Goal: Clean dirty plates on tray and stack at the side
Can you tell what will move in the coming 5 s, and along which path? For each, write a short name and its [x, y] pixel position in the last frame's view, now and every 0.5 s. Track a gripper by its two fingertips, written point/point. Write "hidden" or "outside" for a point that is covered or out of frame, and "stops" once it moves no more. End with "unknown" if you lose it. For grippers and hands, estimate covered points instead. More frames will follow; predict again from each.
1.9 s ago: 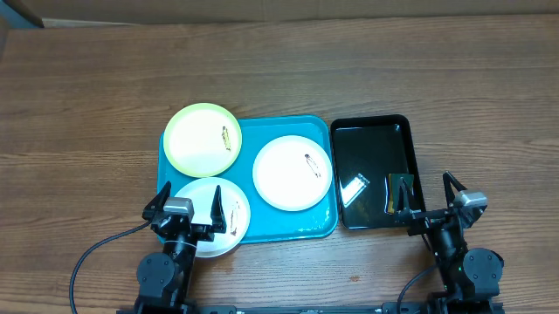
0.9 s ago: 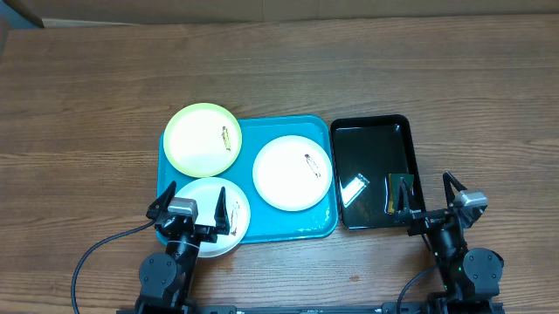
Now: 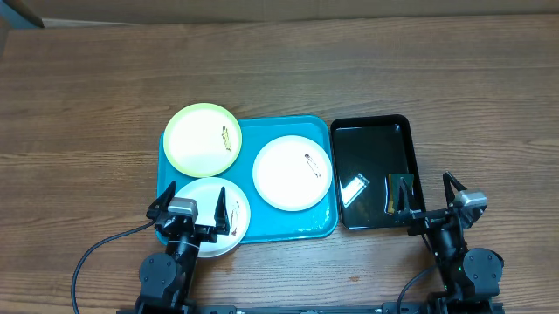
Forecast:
robot's right gripper: [400, 180]/[443, 174] [399, 180]/[442, 174] [398, 181]/[437, 172] [398, 140]/[444, 148] [398, 140]/[424, 150] [385, 176]/[411, 186] [387, 178]/[419, 191] [387, 187]/[412, 197] [392, 159]/[419, 168] [418, 177]/[436, 188] [418, 184]/[431, 193]

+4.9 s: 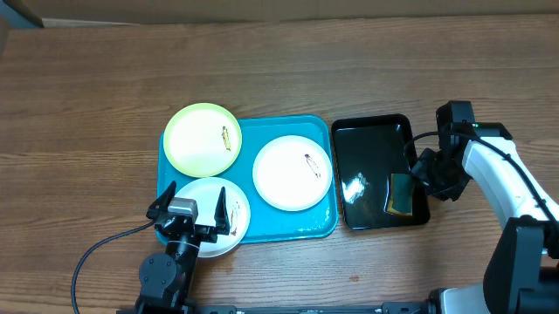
robot's right gripper: [419, 185]/[430, 192] [416, 184]/[430, 192] [416, 187]/[429, 195] [421, 184]/[423, 186] [422, 178]/[426, 180] [431, 178]/[431, 178] [432, 197]/[432, 197] [418, 172]/[420, 173] [371, 191]/[371, 191] [355, 218]/[355, 218] [355, 213]/[356, 213]

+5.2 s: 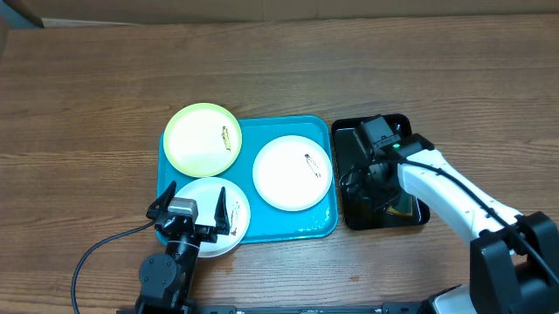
robot's left gripper: [176, 182]/[222, 188] [176, 182]/[222, 188] [176, 182]/[222, 188] [176, 182]/[222, 188] [176, 182]/[222, 188] [175, 178]/[223, 187] [208, 146]/[251, 154] [245, 175]/[273, 171] [247, 174]/[266, 171] [250, 182]/[270, 179] [261, 184]/[274, 182]
robot's right gripper: [355, 195]/[371, 200] [383, 185]/[412, 194] [395, 190]/[408, 195] [390, 185]/[412, 193] [387, 185]/[407, 192] [391, 188]/[399, 190] [380, 185]/[402, 190] [375, 190]/[405, 197] [375, 188]/[405, 195] [376, 192]/[406, 199] [377, 199]/[402, 205]

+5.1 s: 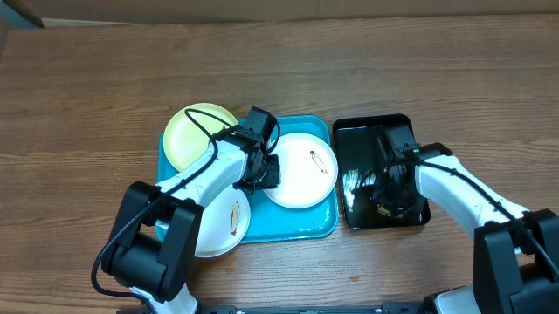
white plate: [299, 170] [299, 170] [291, 173] stops
green and yellow sponge: [393, 196] [393, 196] [390, 196] [388, 193] [389, 190] [391, 191] [389, 185] [363, 176] [331, 167] [309, 166] [306, 169]
robot's left gripper: [261, 183]/[274, 182] [255, 183]/[265, 182] [246, 184]/[257, 183] [245, 184]/[258, 184] [244, 185]/[258, 184] [242, 184]/[260, 184] [250, 184]/[251, 184] stops
robot's right gripper: [378, 202]/[401, 207] [385, 203]/[394, 205] [378, 185]/[410, 192] [384, 182]/[404, 189] [380, 182]/[409, 192] [395, 195]/[395, 195] [392, 181]/[393, 181] [376, 173]/[376, 173] [332, 162]/[332, 162] [307, 165]/[307, 165] [297, 176]/[317, 165]

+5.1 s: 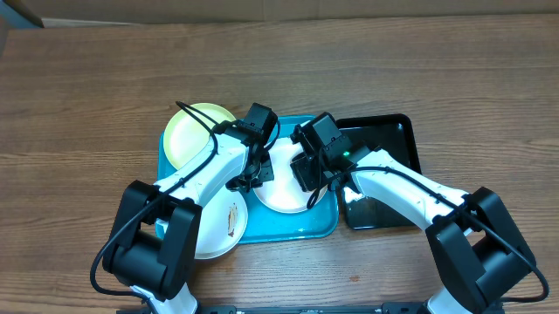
green and yellow sponge: [306, 170] [306, 170] [305, 168] [304, 161] [302, 155] [298, 151] [290, 137] [291, 144] [293, 161] [295, 154] [303, 125]
robot's right gripper: [297, 176]/[317, 165] [307, 181]/[315, 176] [314, 175]/[315, 175] [311, 167]/[312, 167] [312, 159]/[312, 159] [305, 157]/[305, 156] [294, 146]/[294, 146] [299, 148]/[300, 148] [301, 169]/[301, 169] [302, 157]/[302, 157] [308, 132]/[308, 132]

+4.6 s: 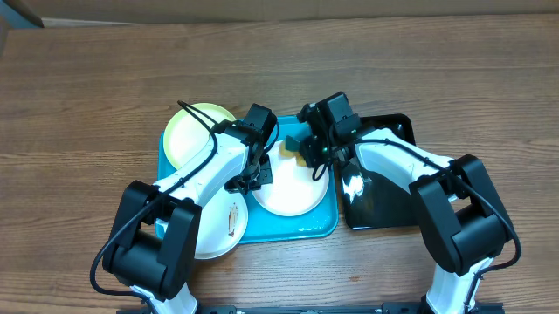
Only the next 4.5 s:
white plate: [290, 178] [291, 181] [291, 181] [291, 181] [290, 181] [288, 174] [285, 158] [300, 140] [330, 122] [359, 104]
green and yellow sponge: [295, 150] [305, 119] [360, 161] [389, 185] [396, 188] stops
robot's left gripper: [251, 186]/[251, 186] [252, 186]/[252, 186] [245, 187]/[260, 185] [244, 185]/[262, 183] [244, 188]/[261, 186] [252, 185]/[252, 185] [246, 158]/[246, 158] [252, 144]/[252, 144] [278, 110]/[278, 110] [318, 96]/[318, 96]
robot's right gripper: [306, 150]/[306, 150] [313, 120]/[313, 120] [371, 158]/[371, 158] [389, 187]/[406, 190] [380, 171]/[416, 178] [387, 161]/[426, 176] [390, 162]/[430, 178] [390, 159]/[430, 175] [419, 147]/[455, 172] [433, 147]/[467, 174]

